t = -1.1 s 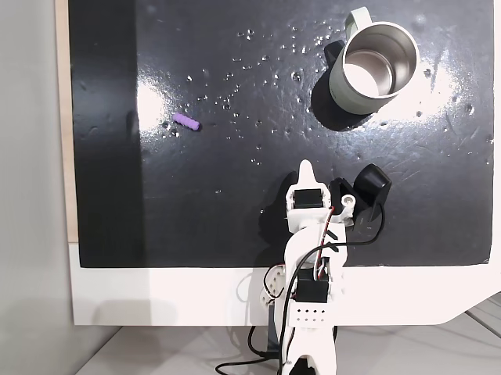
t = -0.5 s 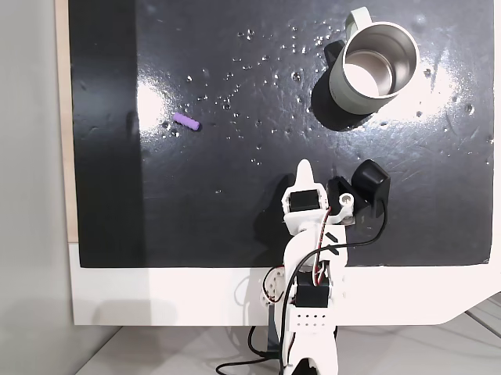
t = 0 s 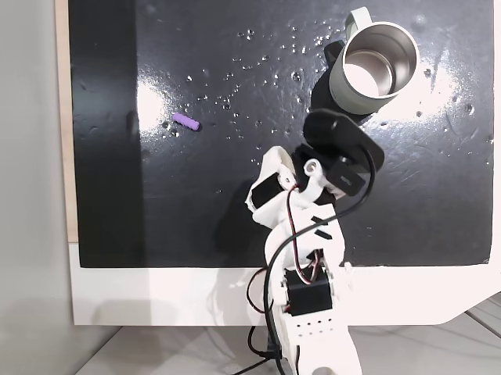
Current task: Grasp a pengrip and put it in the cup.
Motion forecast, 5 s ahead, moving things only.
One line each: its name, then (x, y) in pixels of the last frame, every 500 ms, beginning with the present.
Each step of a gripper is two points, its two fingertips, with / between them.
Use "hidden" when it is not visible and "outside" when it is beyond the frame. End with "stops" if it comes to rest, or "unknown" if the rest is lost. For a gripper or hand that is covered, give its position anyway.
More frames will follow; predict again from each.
gripper: (277, 145)/(277, 145) (228, 96)/(227, 96) (184, 104)/(169, 112) (178, 125)/(157, 141) (181, 110)/(162, 128) (191, 114)/(174, 130) (193, 114)/(191, 116) (199, 109)/(199, 110) (274, 62)/(272, 63) (383, 16)/(382, 16) (406, 22)/(405, 22)

